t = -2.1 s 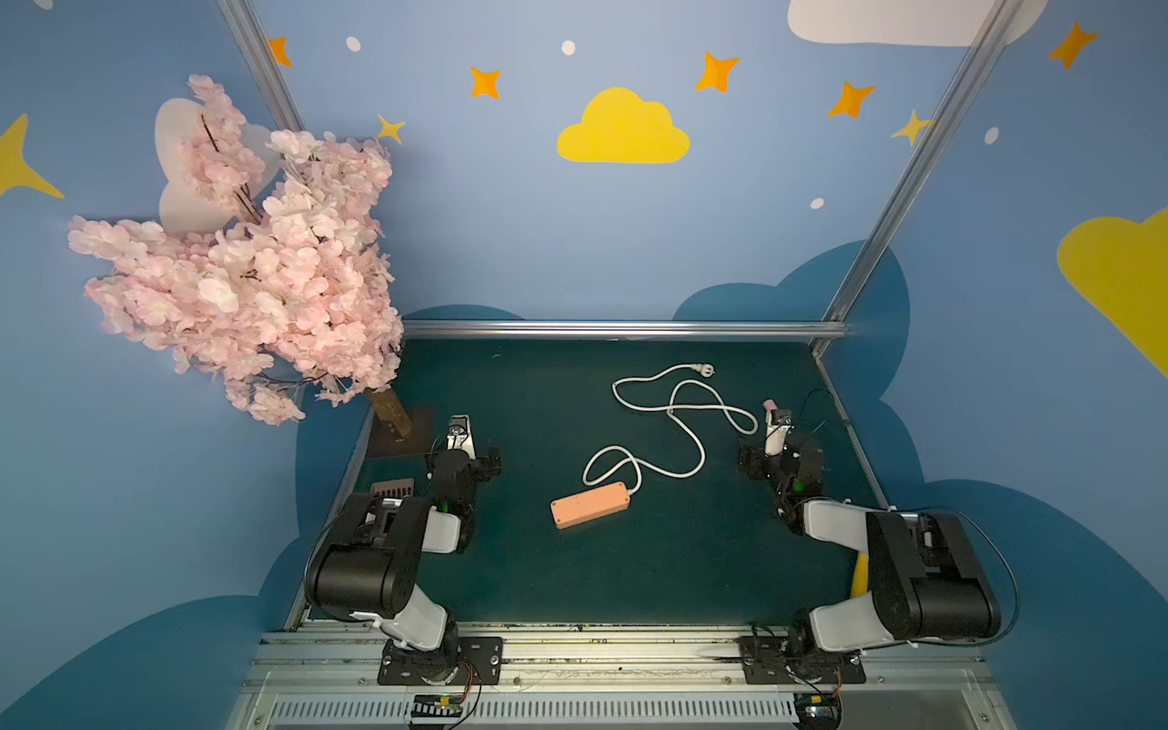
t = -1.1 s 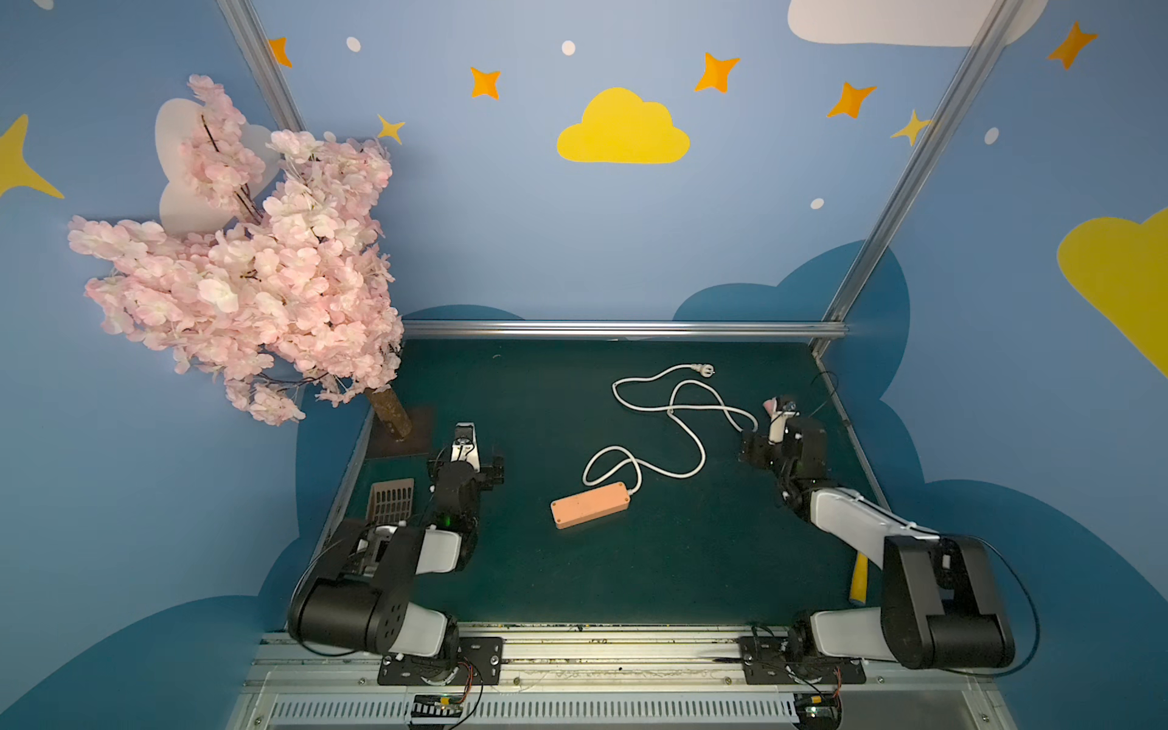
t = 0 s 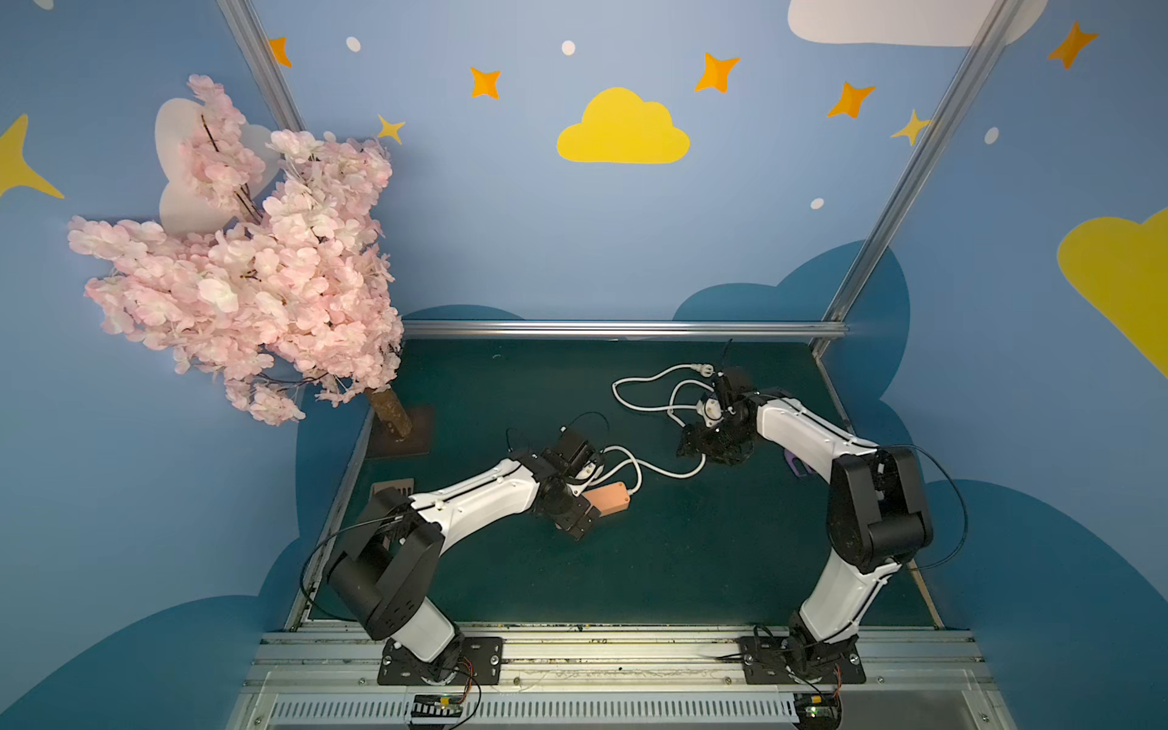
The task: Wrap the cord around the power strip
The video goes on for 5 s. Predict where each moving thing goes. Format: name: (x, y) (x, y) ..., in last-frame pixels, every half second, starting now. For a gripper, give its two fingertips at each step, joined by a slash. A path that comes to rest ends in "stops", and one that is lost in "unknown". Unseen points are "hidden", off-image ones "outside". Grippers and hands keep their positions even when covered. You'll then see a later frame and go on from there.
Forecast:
orange power strip: (589, 506) (593, 495) (613, 445) (618, 409) (609, 395) (598, 398) (619, 435) (653, 439) (640, 376) (593, 357) (609, 402)
white power cord with plug: (672, 425) (672, 424) (672, 416) (666, 401) (664, 396) (661, 396) (669, 399) (678, 401) (674, 393) (651, 404) (672, 421)
left gripper: (591, 526)/(580, 500) (589, 514)/(577, 489) (611, 464)/(597, 445) (615, 435)/(598, 416) (608, 426)/(592, 406) (596, 426)/(583, 407) (611, 454)/(600, 436) (642, 463)/(631, 442) (637, 409)/(619, 391) (589, 385)/(574, 367) (601, 424)/(590, 407)
right gripper: (679, 453)/(686, 431) (681, 445)/(688, 430) (683, 418)/(686, 407) (645, 446)/(647, 435) (626, 443)/(629, 432) (642, 417)/(645, 406) (662, 375)/(666, 364) (650, 375)/(653, 364) (654, 416)/(657, 405) (640, 431)/(645, 422) (659, 392)/(662, 381)

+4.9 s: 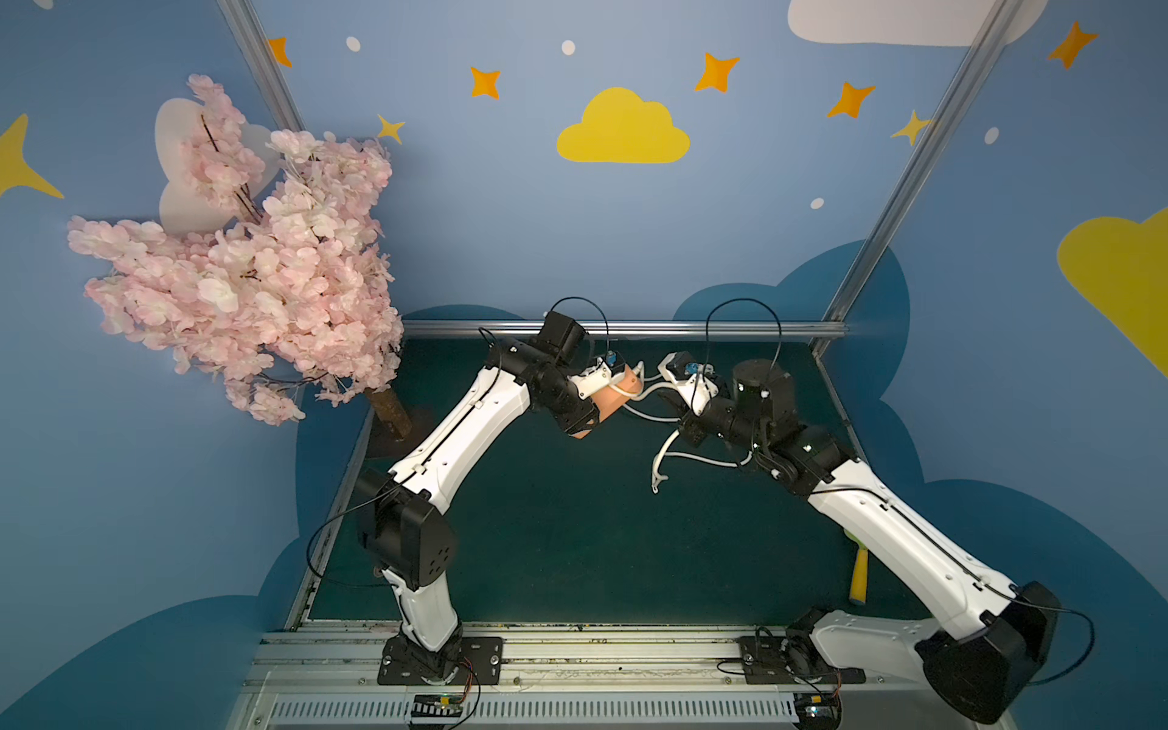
orange power strip: (610, 400) (608, 420) (624, 299) (620, 301) (615, 299) (608, 304) (573, 341) (613, 406) (646, 409) (653, 341) (610, 307)
white power cord with plug: (672, 422) (675, 420) (664, 391) (656, 391) (650, 391) (651, 397) (648, 404) (662, 408) (671, 414) (670, 403) (661, 391)
left gripper: (600, 422)/(589, 405) (602, 440)/(591, 420) (615, 332)/(600, 316) (609, 332)/(596, 315) (606, 328)/(593, 312) (600, 332)/(587, 316) (568, 361)/(557, 346) (602, 424)/(593, 407) (631, 432)/(621, 414) (642, 372)/(628, 356) (602, 338)/(589, 321)
right gripper: (659, 394)/(662, 383) (659, 378)/(662, 367) (655, 400)/(661, 391) (634, 434)/(640, 420) (633, 445)/(637, 427) (614, 473)/(626, 462) (633, 447)/(640, 437) (656, 381)/(661, 370) (658, 357)/(662, 346) (644, 385)/(648, 374) (642, 407)/(648, 398)

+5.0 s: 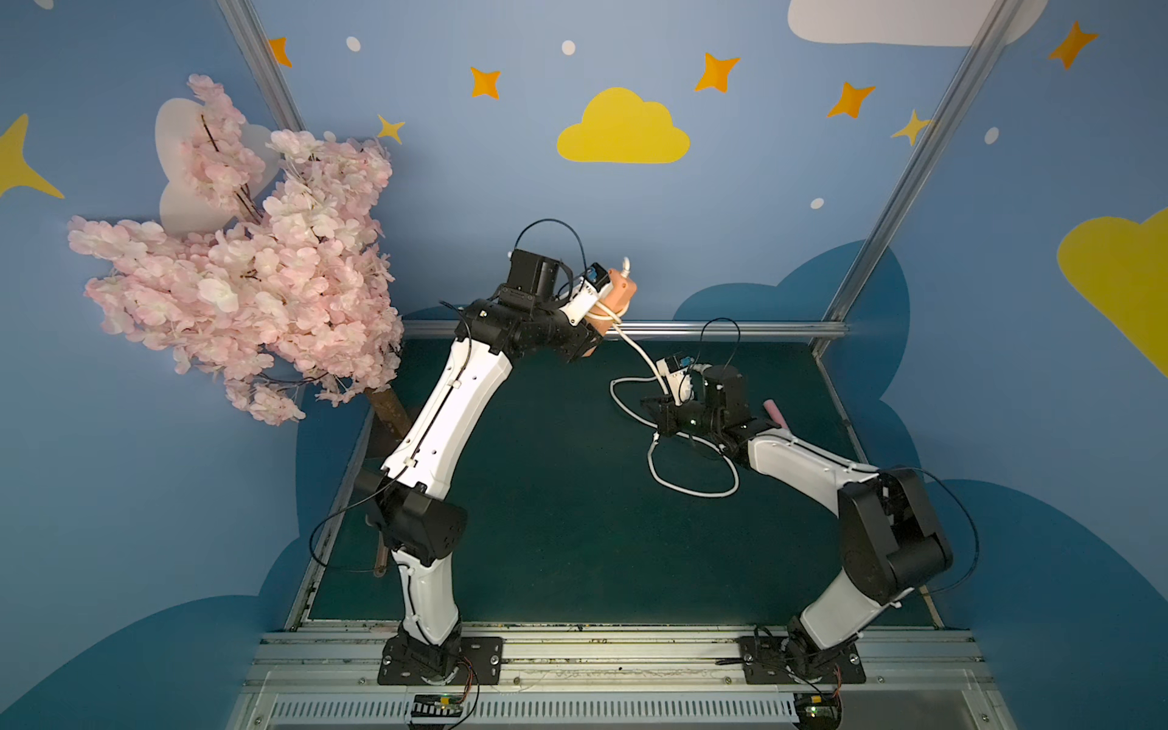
orange power strip: (610, 307) (600, 385) (616, 394) (617, 379) (624, 381) (636, 383) (634, 379) (642, 370) (645, 366) (647, 364) (640, 358)
white power cord with plug: (661, 391) (661, 414) (668, 416) (660, 428) (660, 432) (662, 433) (660, 430) (660, 426) stops
left gripper: (602, 338)/(589, 321) (593, 401)/(582, 387) (605, 411)/(596, 395) (609, 398)/(599, 381) (620, 401)/(606, 385) (629, 403)/(616, 387) (615, 403)/(600, 384) (617, 402)/(604, 383) (619, 399)/(604, 376) (622, 390)/(609, 368) (620, 380)/(607, 359)
right gripper: (642, 407)/(648, 398) (650, 396)/(653, 385) (663, 376)/(667, 365) (660, 380)/(662, 363) (646, 374)/(649, 359) (647, 372)/(651, 358) (651, 368)/(650, 350) (663, 362)/(656, 341) (667, 359)/(658, 338) (669, 358)/(660, 338) (653, 409)/(648, 390)

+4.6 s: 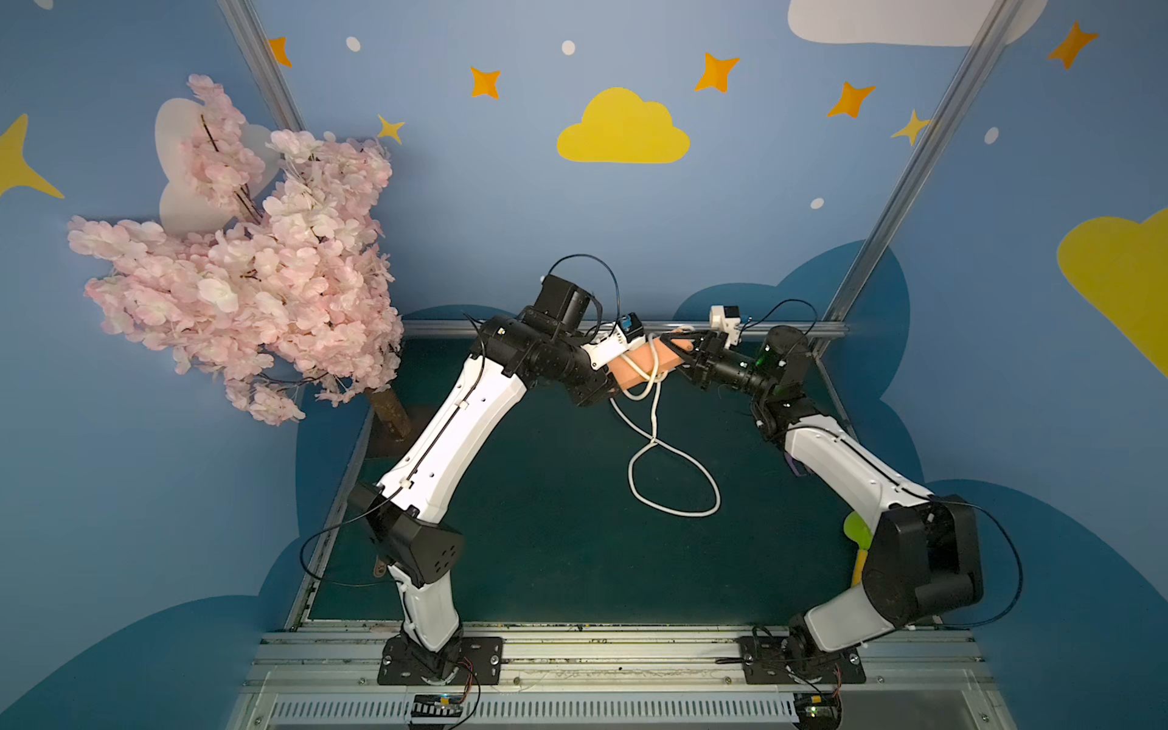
orange power strip: (648, 363) (638, 356) (626, 352) (608, 360) (592, 371) (616, 392) (627, 400) (629, 398) (618, 389) (604, 369) (572, 368)
white power cord with plug: (659, 423) (656, 417) (652, 413) (646, 415) (640, 422) (646, 449) (650, 459) (649, 459) (648, 455) (644, 447) (638, 444)
left gripper: (622, 389)/(610, 367) (619, 378)/(607, 357) (614, 370)/(602, 350) (597, 375)/(589, 358) (583, 384)/(575, 372) (604, 408)/(594, 395) (613, 422)/(598, 405) (615, 421)/(603, 403) (607, 411)/(595, 395) (596, 393)/(583, 375) (563, 392)/(554, 376)
right gripper: (670, 358)/(661, 338) (648, 422)/(644, 404) (628, 471)/(630, 456) (616, 466)/(623, 455) (623, 464)/(629, 452) (644, 410)/(637, 393) (653, 395)/(642, 375) (659, 396)/(650, 376) (667, 405)/(670, 385) (607, 503)/(613, 482) (620, 483)/(625, 470)

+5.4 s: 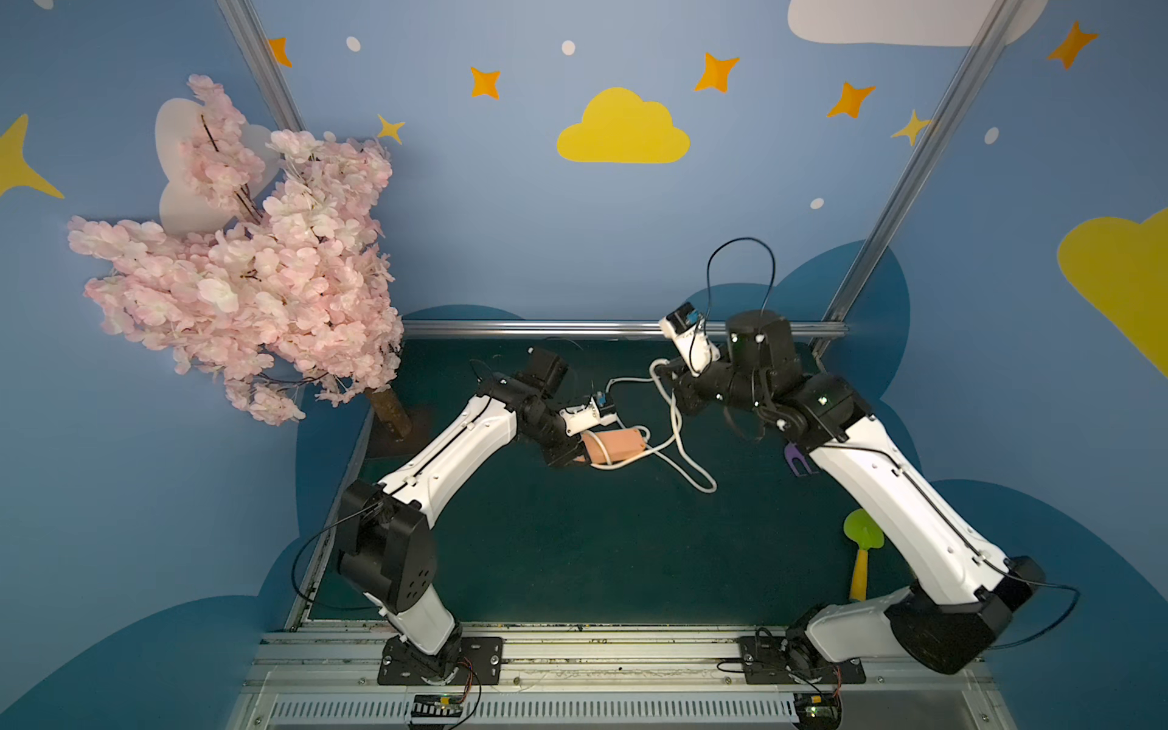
orange power strip: (610, 447) (646, 450) (630, 351) (637, 354) (655, 409) (652, 389) (647, 350) (637, 338) (619, 321) (595, 328) (639, 395)
white power cord with plug: (659, 423) (673, 406) (665, 394) (668, 393) (676, 397) (665, 402) (662, 388) (661, 380) (648, 377) (629, 387) (665, 383)
left gripper: (591, 458)/(582, 443) (624, 464)/(614, 444) (614, 378)/(604, 363) (620, 381)/(608, 366) (632, 430)/(620, 412) (635, 405)/(621, 388) (634, 365)/(620, 351) (627, 349)/(616, 339) (612, 328)/(602, 322) (592, 326)/(583, 320) (628, 396)/(618, 386)
right gripper: (661, 381)/(666, 370) (667, 339)/(671, 328) (665, 397)/(669, 387) (663, 387)/(667, 378) (661, 344)/(665, 335) (678, 361)/(682, 351) (679, 373)/(683, 364) (692, 383)/(696, 374) (668, 398)/(674, 389) (616, 398)/(623, 388) (673, 332)/(676, 321)

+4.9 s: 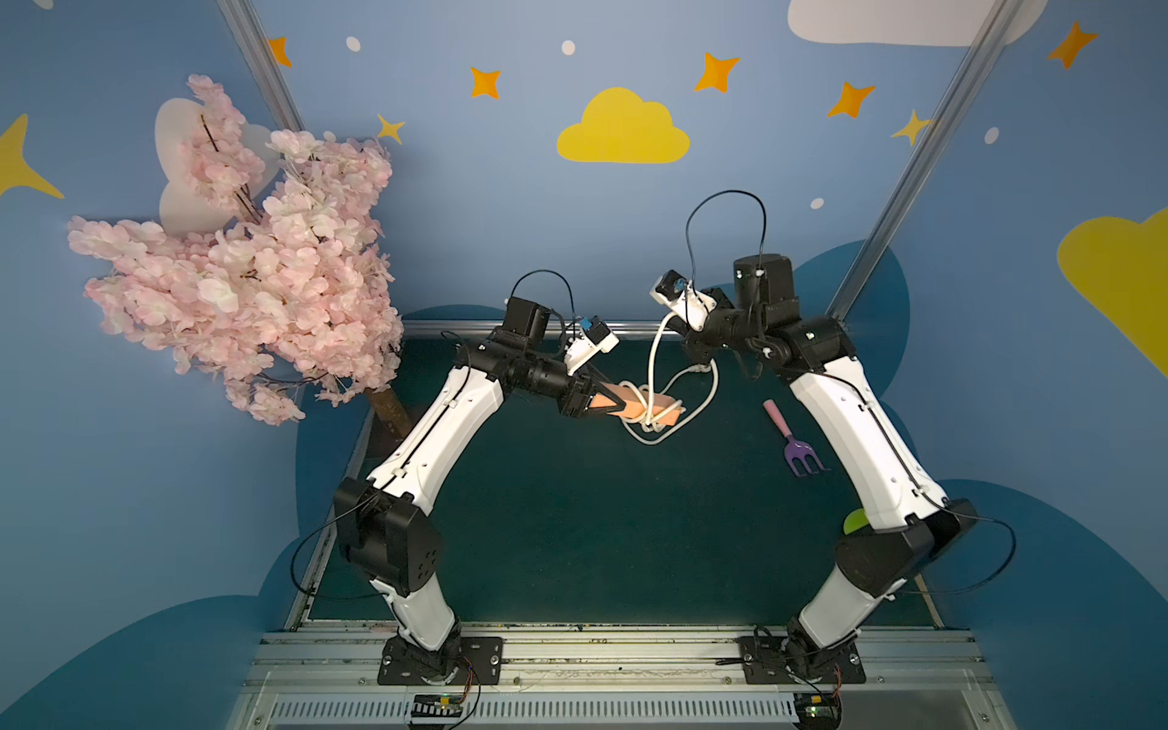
orange power strip: (635, 405) (655, 356) (653, 334) (631, 312) (606, 387) (640, 406) (636, 346) (605, 320) (613, 325) (627, 335) (641, 344)
white power cord with plug: (662, 385) (677, 376) (677, 360) (648, 350) (642, 392) (679, 378) (672, 354) (633, 349) (636, 350) (646, 352) (656, 354)
left gripper: (626, 405)/(615, 394) (637, 361)/(630, 350) (635, 339)/(626, 330) (624, 319)/(613, 314) (602, 394)/(591, 383) (625, 415)/(615, 388) (621, 356)/(609, 335) (602, 331)/(587, 320) (608, 335)/(594, 323) (618, 342)/(606, 326) (628, 349)/(617, 330)
right gripper: (668, 328)/(672, 318) (694, 345)/(695, 336) (673, 374)/(677, 365) (620, 433)/(626, 423) (653, 381)/(659, 372) (668, 323)/(672, 313) (663, 371)/(667, 362) (640, 424)/(647, 415) (637, 418)/(644, 408) (638, 403)/(643, 393) (639, 389)/(642, 378)

